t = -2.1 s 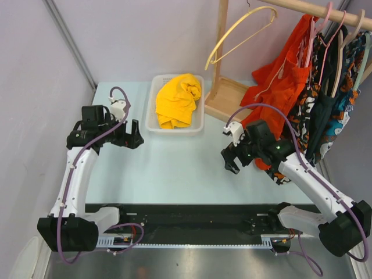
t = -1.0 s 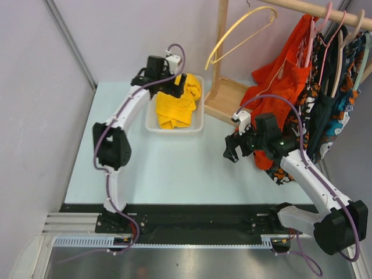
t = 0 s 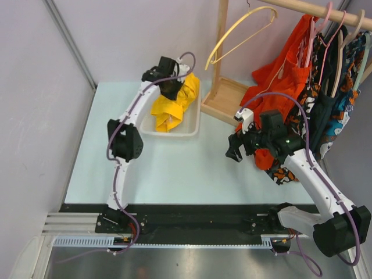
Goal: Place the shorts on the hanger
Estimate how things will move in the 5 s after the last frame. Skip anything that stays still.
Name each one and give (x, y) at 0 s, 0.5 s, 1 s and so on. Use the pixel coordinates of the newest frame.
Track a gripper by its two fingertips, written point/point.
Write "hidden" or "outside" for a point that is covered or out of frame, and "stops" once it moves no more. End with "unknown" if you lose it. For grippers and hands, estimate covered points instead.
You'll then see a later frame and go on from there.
yellow shorts: (176, 102) (179, 95) (186, 141) (190, 164) (194, 168) (195, 168) (198, 163) (202, 153) (205, 127) (200, 124) (200, 124)
robot's left gripper: (176, 98)/(176, 98) (171, 86)/(171, 86) (170, 161)/(170, 161) (182, 158)/(196, 151) (179, 152)/(181, 172) (190, 187)/(180, 200) (198, 186)/(198, 186) (199, 112)/(199, 112) (182, 80)/(182, 80) (173, 78)/(173, 78) (170, 78)/(170, 78)
robot's right gripper: (226, 154)/(239, 142) (226, 153)/(238, 139) (227, 160)/(238, 145) (224, 164)/(233, 149) (224, 160)/(235, 146) (225, 160)/(236, 147) (228, 161)/(239, 147) (236, 150)/(250, 139) (232, 151)/(244, 139) (228, 149)/(240, 140) (215, 136)/(226, 133)

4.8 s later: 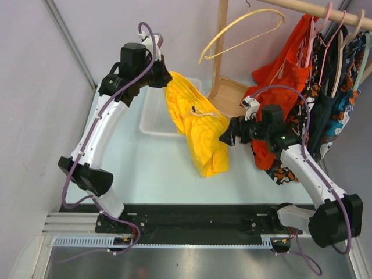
yellow shorts: (199, 124) (201, 123) (206, 117) (195, 128) (188, 143) (188, 162) (189, 167) stops
robot's left gripper: (170, 77)/(170, 77) (168, 84)/(168, 84) (166, 73)/(166, 73) (139, 69)/(139, 69) (146, 84)/(146, 84) (158, 139)/(158, 139) (156, 169)/(156, 169) (153, 163)/(154, 175) (150, 141)/(156, 161) (162, 80)/(177, 96) (192, 42)/(207, 53)
robot's right gripper: (219, 138)/(233, 133) (232, 127)/(232, 127) (258, 97)/(258, 97) (262, 79)/(262, 79) (247, 91)/(247, 91) (231, 145)/(231, 145) (226, 164)/(226, 164) (226, 177)/(230, 163) (228, 159)/(237, 137) (235, 127)/(253, 110) (239, 126)/(257, 112)

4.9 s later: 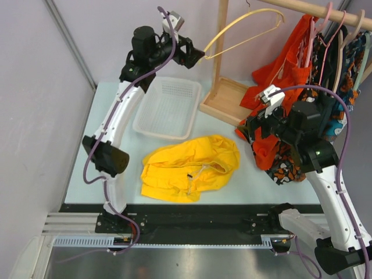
yellow hanger: (242, 31) (243, 30) (241, 26) (233, 30) (220, 63) (187, 64) (163, 91) (164, 88) (167, 86) (177, 89) (179, 114)
robot's left gripper: (191, 42)/(205, 53) (212, 57)/(215, 59) (212, 48)/(213, 49) (209, 41)/(210, 42) (192, 81)/(193, 82) (154, 86)/(156, 87) (143, 110)/(144, 111) (141, 111)/(142, 113) (145, 112)/(146, 113) (139, 122)/(152, 141) (115, 122)/(137, 143)
robot's right gripper: (239, 126)/(257, 112) (240, 127)/(259, 114) (240, 128)/(258, 114) (241, 128)/(259, 114) (240, 114)/(259, 103) (223, 73)/(238, 71) (192, 79)/(204, 82) (193, 82)/(199, 89) (193, 78)/(193, 79) (206, 78)/(206, 78) (208, 108)/(208, 108)

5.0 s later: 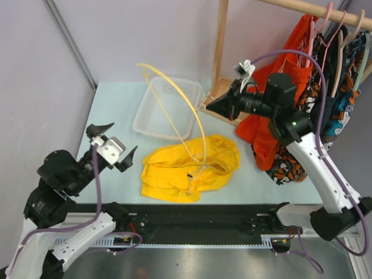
yellow hanger: (178, 113) (198, 147) (207, 162) (207, 163) (205, 160) (206, 164) (208, 167) (218, 168) (221, 166) (217, 164) (217, 163)
robot's left gripper: (116, 123)/(138, 144) (133, 123)/(150, 146) (162, 147)/(165, 167) (174, 157)/(174, 167) (174, 168)/(174, 168) (168, 170)/(168, 172) (168, 173)/(168, 175) (154, 158)/(158, 173) (147, 166)/(151, 174) (151, 167)/(153, 171) (152, 169)/(152, 169)
robot's right gripper: (208, 105)/(208, 105) (223, 135)/(223, 135) (222, 156)/(222, 156) (218, 159)/(218, 159) (217, 159)/(217, 156) (223, 168)/(225, 145) (208, 165)/(208, 158) (216, 164)/(216, 163) (220, 158)/(220, 157) (215, 157)/(215, 157) (216, 157)/(216, 157)

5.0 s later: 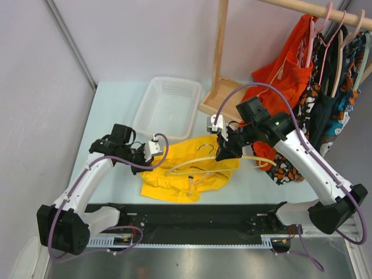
yellow hanger: (217, 163) (217, 158) (216, 160) (215, 159) (214, 162) (212, 160) (211, 160) (206, 161) (202, 163) (200, 158) (195, 148)
robot's left gripper: (153, 169)/(153, 169) (153, 173)/(153, 173) (153, 173)/(153, 174) (154, 174)/(154, 175) (155, 172)/(155, 172) (158, 172)/(158, 172) (160, 170)/(160, 170) (163, 165)/(164, 167) (165, 166)/(166, 175) (168, 171)/(168, 171) (164, 165)/(165, 166)
robot's right gripper: (216, 158)/(216, 157) (217, 152)/(217, 152) (215, 156)/(215, 155) (216, 152)/(216, 151) (213, 160)/(213, 160) (212, 153)/(212, 153) (211, 156)/(211, 156) (205, 156)/(205, 156) (201, 160)/(201, 159) (199, 159)/(198, 157) (225, 168)/(227, 150)

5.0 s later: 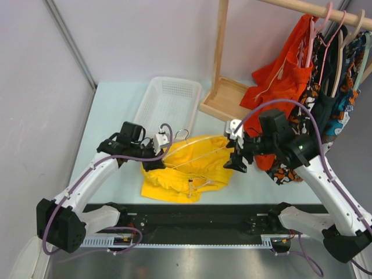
yellow hanger: (195, 148) (195, 142) (194, 141) (194, 138) (193, 134) (189, 140) (187, 147) (187, 151) (182, 152) (184, 148) (190, 149)
robot's left gripper: (165, 165)/(165, 166) (164, 162)/(165, 163) (164, 162)/(164, 163) (163, 160)/(163, 162) (163, 157)/(163, 158) (155, 160)/(155, 162) (147, 166)/(147, 168) (148, 160)/(148, 161) (147, 159)/(147, 161) (152, 151)/(152, 153) (159, 152)/(159, 154)
robot's right gripper: (224, 165)/(226, 147) (229, 187)/(233, 171) (218, 183)/(223, 167) (224, 168)/(229, 158) (229, 155)/(231, 153) (235, 149)/(235, 149) (235, 147)/(235, 147) (234, 144)/(234, 144) (227, 141)/(239, 128) (209, 158)/(212, 140) (199, 153)/(200, 147)

